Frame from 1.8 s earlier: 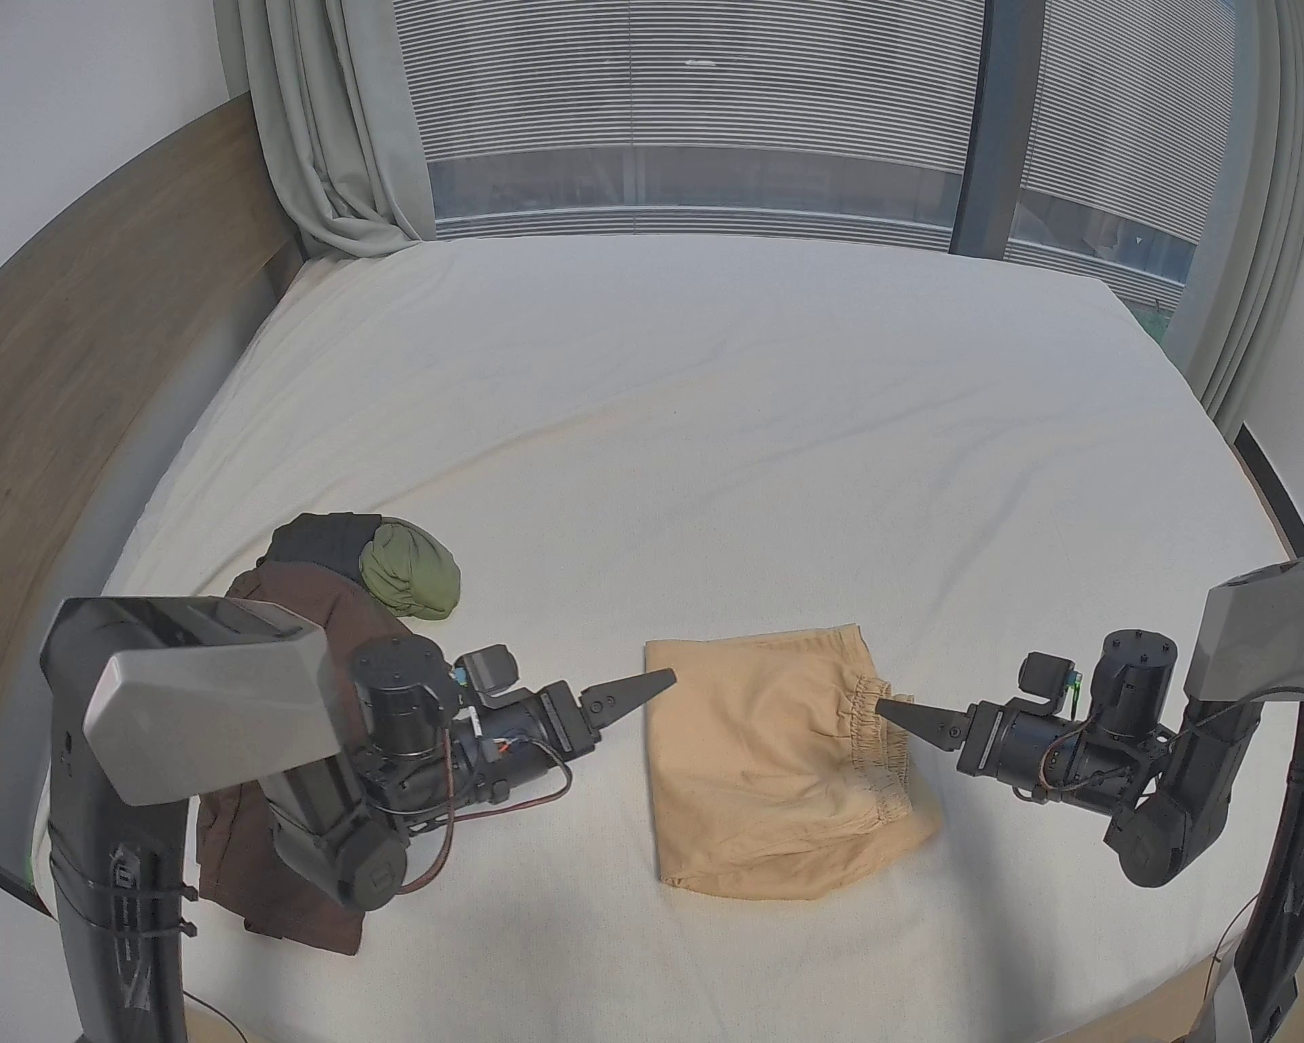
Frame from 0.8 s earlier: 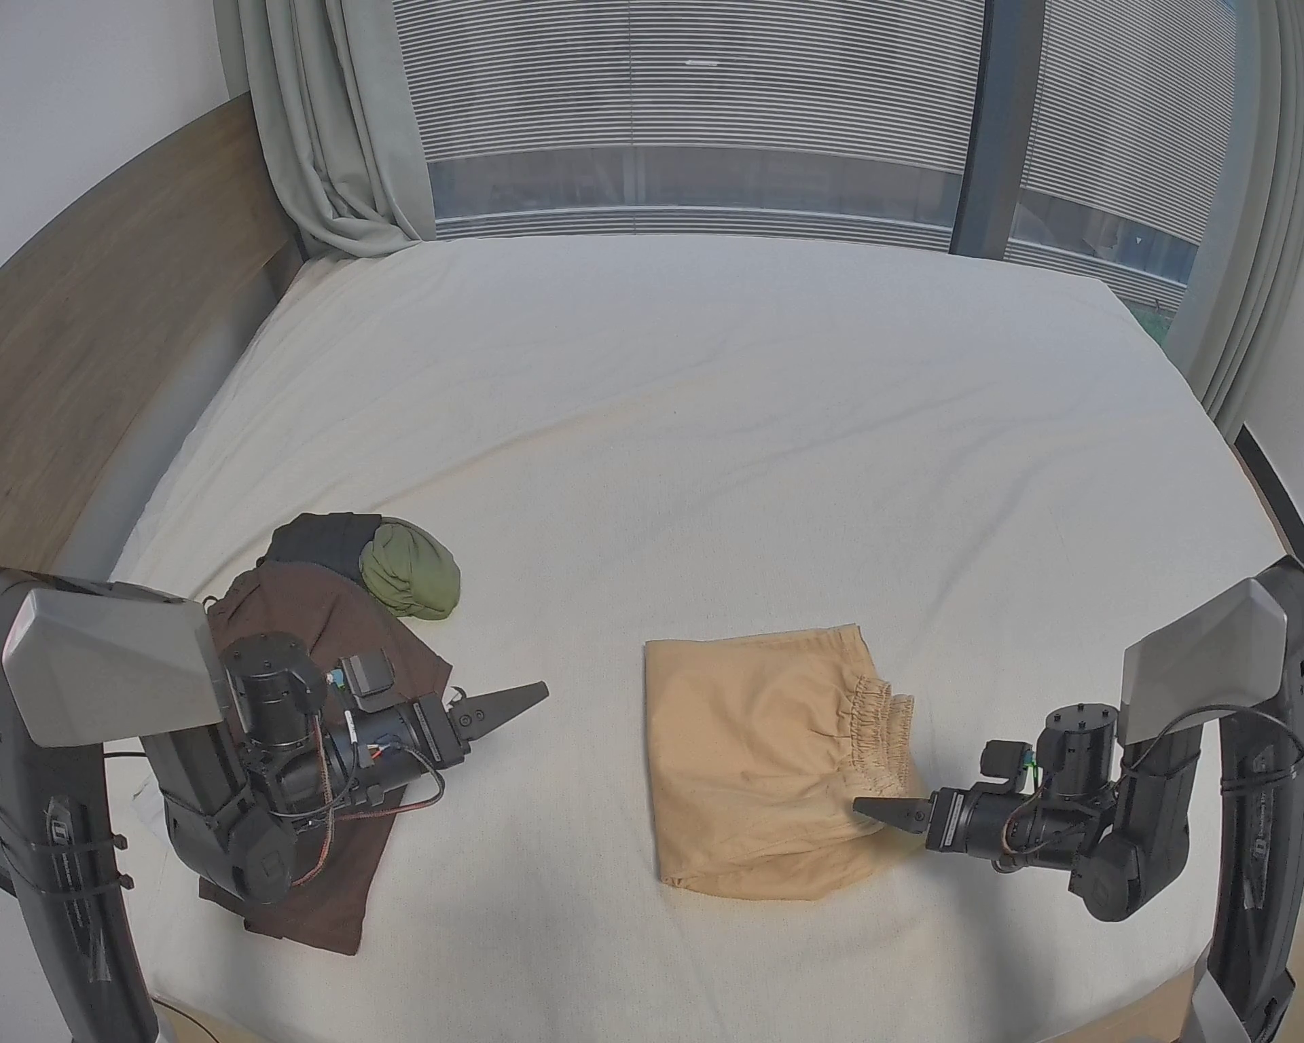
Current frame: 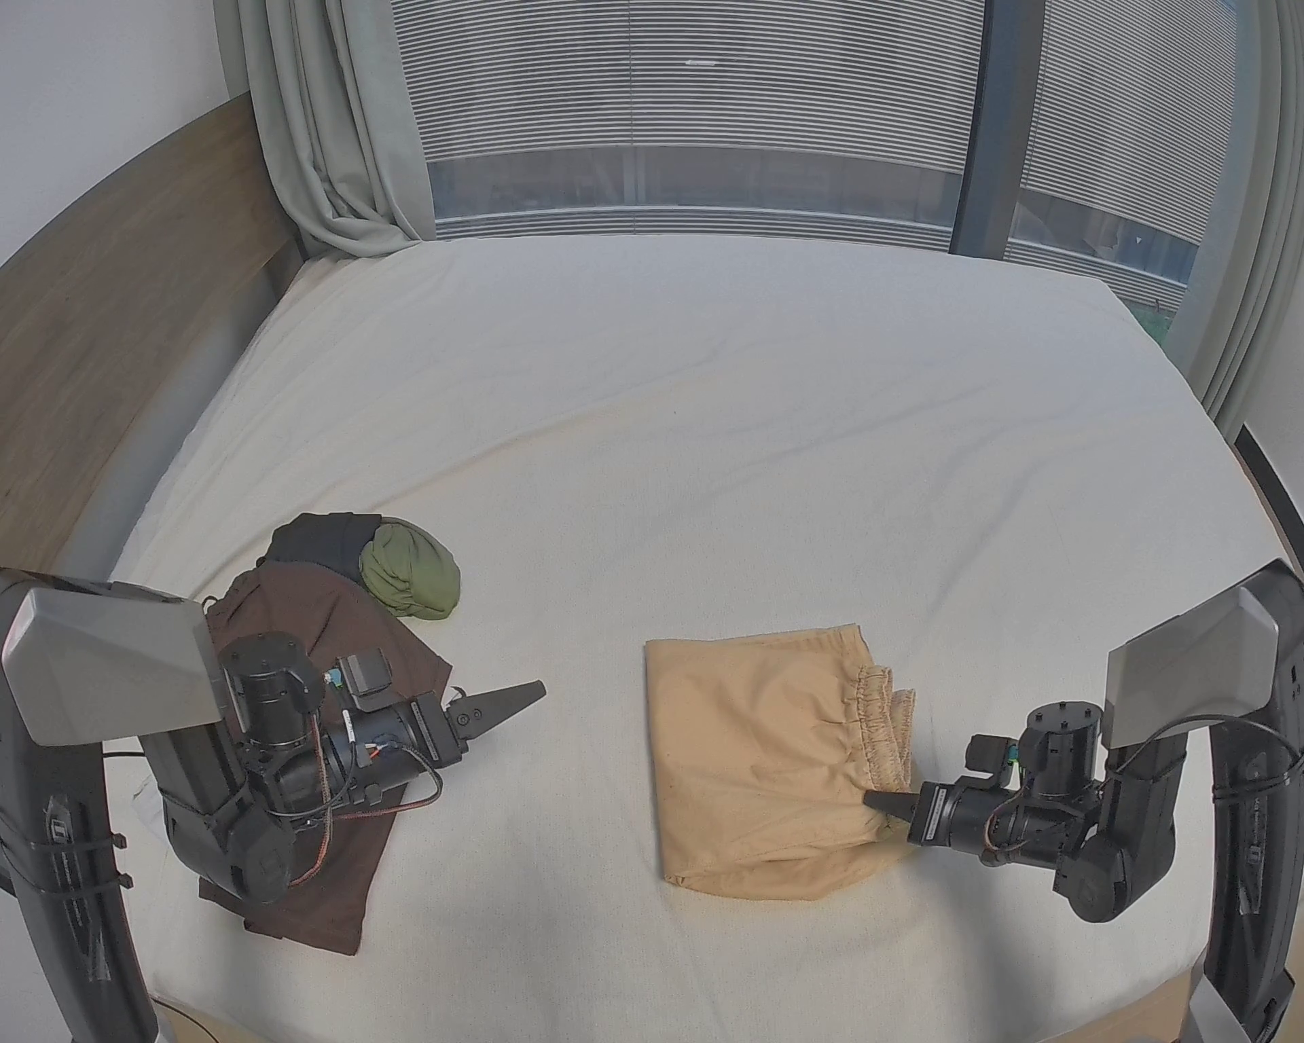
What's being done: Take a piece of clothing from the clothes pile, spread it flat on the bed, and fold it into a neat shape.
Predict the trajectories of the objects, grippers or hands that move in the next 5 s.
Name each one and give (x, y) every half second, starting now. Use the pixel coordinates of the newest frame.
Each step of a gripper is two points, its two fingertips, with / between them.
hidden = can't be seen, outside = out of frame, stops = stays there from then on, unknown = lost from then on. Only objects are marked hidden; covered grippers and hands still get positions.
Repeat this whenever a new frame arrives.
tan folded shorts: (776, 762) (790, 762) (790, 762) (790, 762) (790, 762) (789, 762) (789, 762) (788, 762) (784, 756) (781, 738) (783, 699)
robot's left gripper: (491, 704)/(539, 688) (491, 705)/(540, 690) (492, 706)/(540, 690) (494, 712)/(543, 698) (494, 712)/(543, 699) (492, 712)/(543, 700) (486, 709)/(541, 710) (451, 688)/(516, 726) stops
robot's right gripper: (870, 792)/(879, 792) (895, 793)/(904, 793) (877, 798)/(935, 798) (885, 802)/(943, 802) (841, 807)/(895, 818) (839, 803)/(880, 812) (855, 808)/(865, 810) (853, 811)/(862, 812) (848, 790)/(857, 791) (843, 739)/(850, 741) (838, 688)/(846, 690)

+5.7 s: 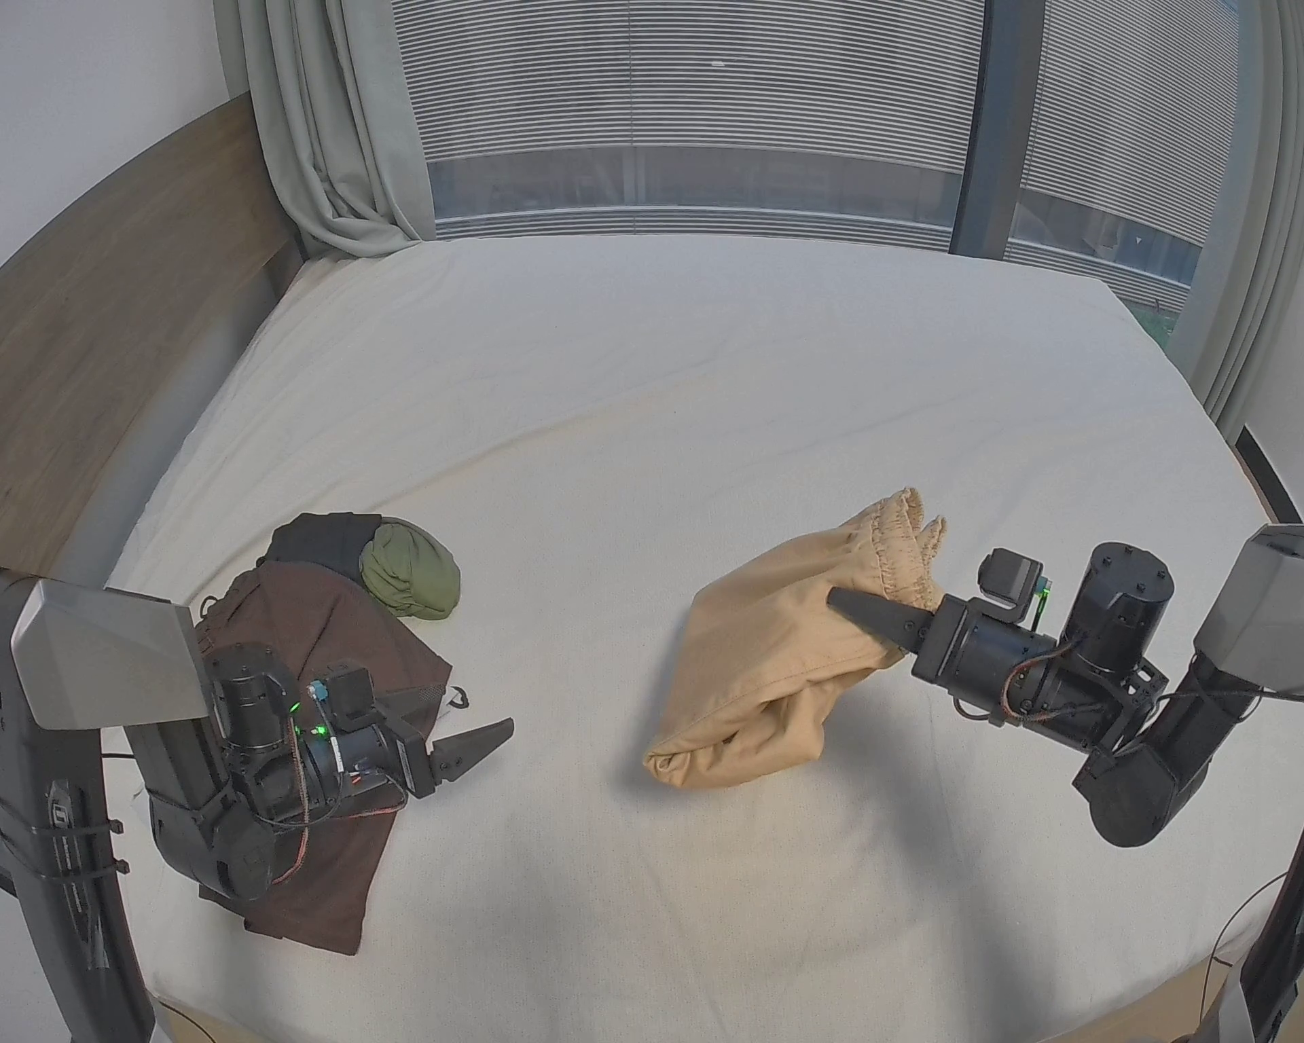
tan folded shorts: (786, 644) (762, 574) (737, 551) (711, 560) (694, 577) (712, 631) (718, 652) stops
robot's right gripper: (836, 591)/(843, 594) (811, 503)/(818, 508) (772, 487)/(779, 492) (747, 485)/(755, 490) (726, 526)/(733, 530) (772, 628)/(780, 631) (775, 675)/(784, 678) (806, 652)/(853, 672) (806, 611)/(853, 632) (759, 655)/(811, 668) (769, 681)/(821, 690)

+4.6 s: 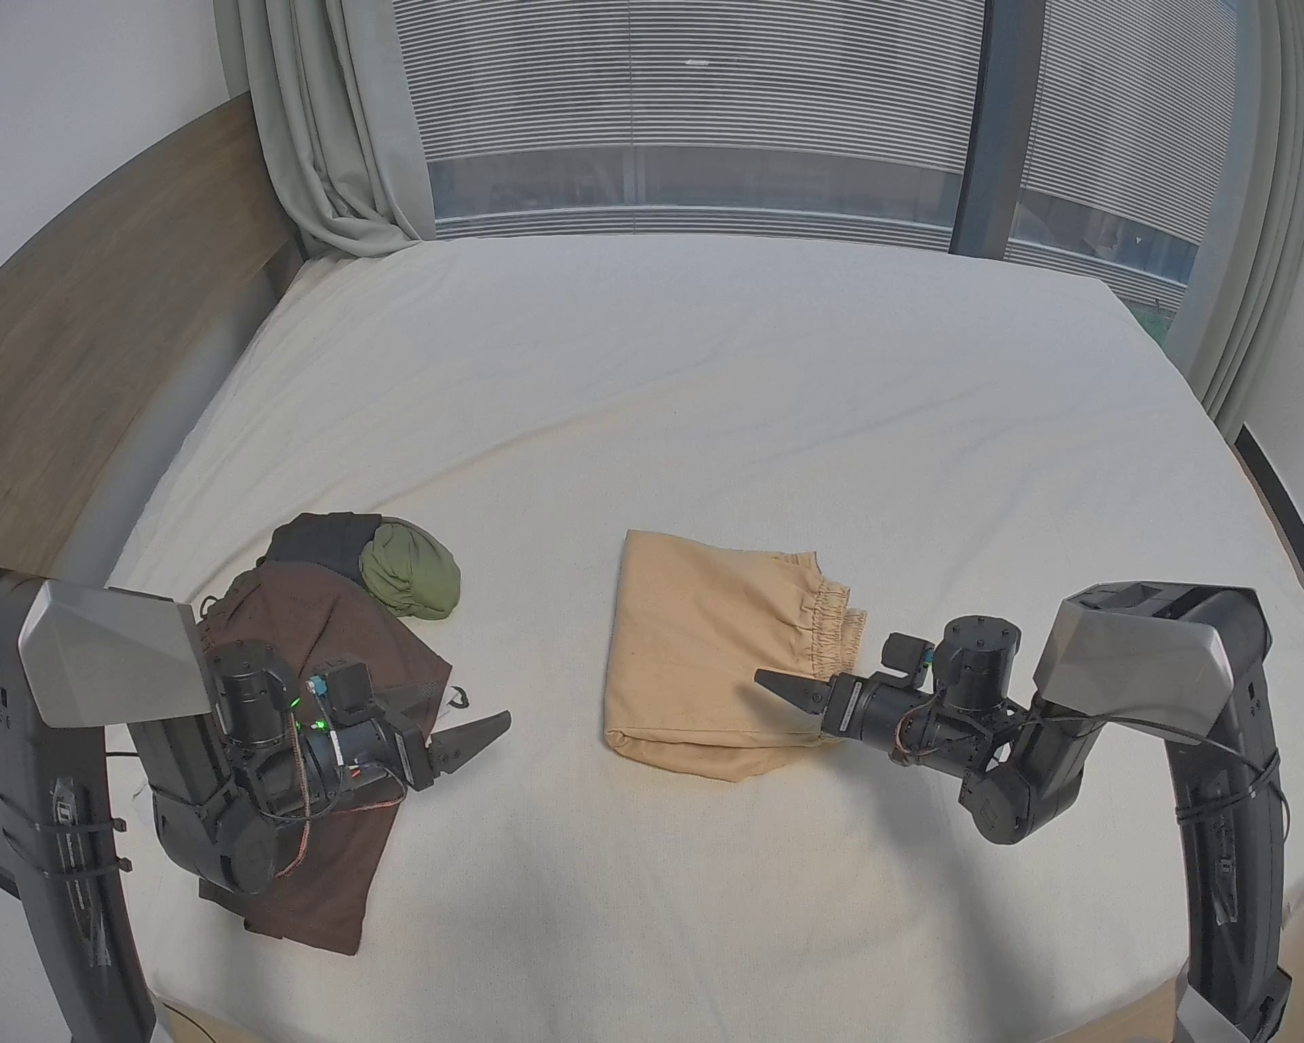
robot's left gripper: (441, 682)/(506, 716) (445, 671)/(508, 696) (481, 624)/(541, 653) (489, 623)/(559, 699) (350, 595)/(427, 666) (222, 609)/(286, 667) (114, 658)/(160, 717) (100, 822)/(158, 903) (68, 868)/(142, 921) (47, 856)/(143, 921) (61, 874)/(155, 929)
robot's right gripper: (762, 669)/(814, 680) (772, 671)/(825, 681) (843, 599)/(900, 600) (1017, 576)/(1069, 558) (1177, 607)/(1210, 571) (1237, 774)/(1265, 702) (1251, 884)/(1289, 789) (1254, 847)/outside (1259, 841)/outside (1245, 857)/outside (1269, 831)/outside

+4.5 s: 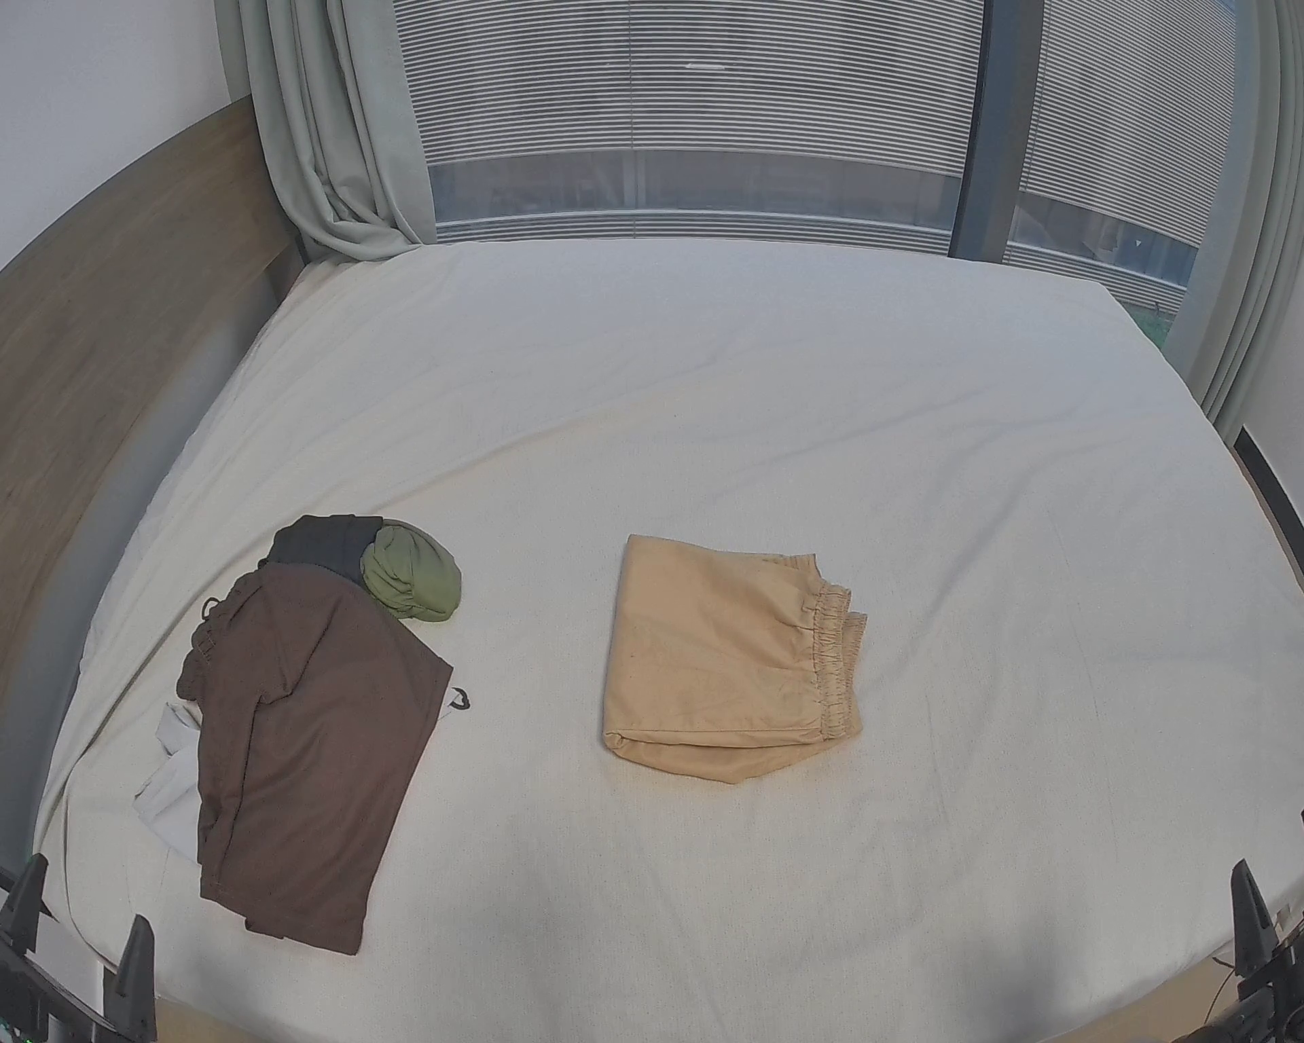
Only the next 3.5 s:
robot's right gripper: (1245, 857)/outside (1269, 831)/outside (1240, 864)/(1300, 811) (1236, 866)/(1300, 813) (1249, 850)/outside (1257, 852)/(1283, 837) (1271, 842)/(1274, 841) (1237, 862)/(1301, 823)

